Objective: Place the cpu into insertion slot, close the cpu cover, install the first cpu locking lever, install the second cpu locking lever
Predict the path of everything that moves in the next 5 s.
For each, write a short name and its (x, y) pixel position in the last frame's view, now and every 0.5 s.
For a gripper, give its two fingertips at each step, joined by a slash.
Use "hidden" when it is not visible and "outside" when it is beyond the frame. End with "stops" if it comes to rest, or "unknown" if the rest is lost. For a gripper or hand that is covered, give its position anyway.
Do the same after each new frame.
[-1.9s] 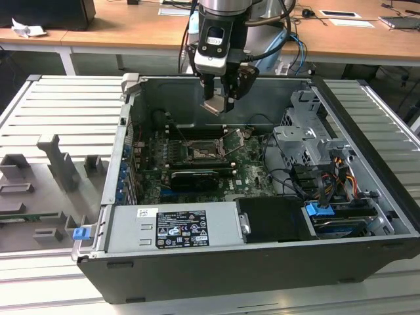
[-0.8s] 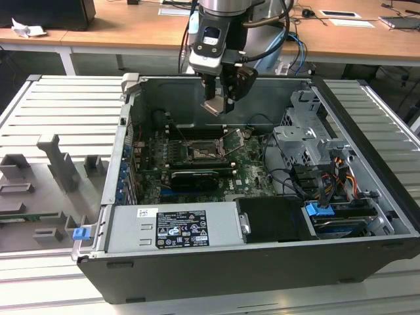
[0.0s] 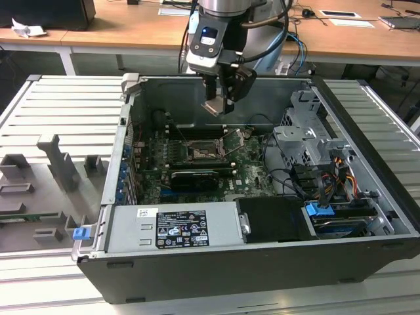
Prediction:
gripper: (226, 115)/(212, 104) (226, 116)/(213, 104) (226, 117)/(213, 105) (226, 117)/(213, 105) (226, 118)/(213, 106) (226, 119)/(213, 107) (225, 120)/(213, 107) (225, 121)/(214, 108) (225, 122)/(214, 109) (224, 123)/(215, 110) (222, 124)/(213, 111)

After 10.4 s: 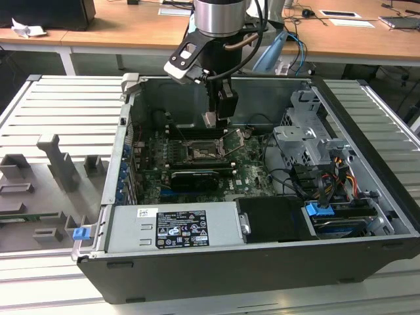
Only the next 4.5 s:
gripper: (220, 130)/(215, 116) (220, 130)/(215, 117) (220, 131)/(215, 117) (220, 132)/(215, 118) (220, 133)/(214, 119) (219, 134)/(215, 120) (218, 135)/(214, 121) stops

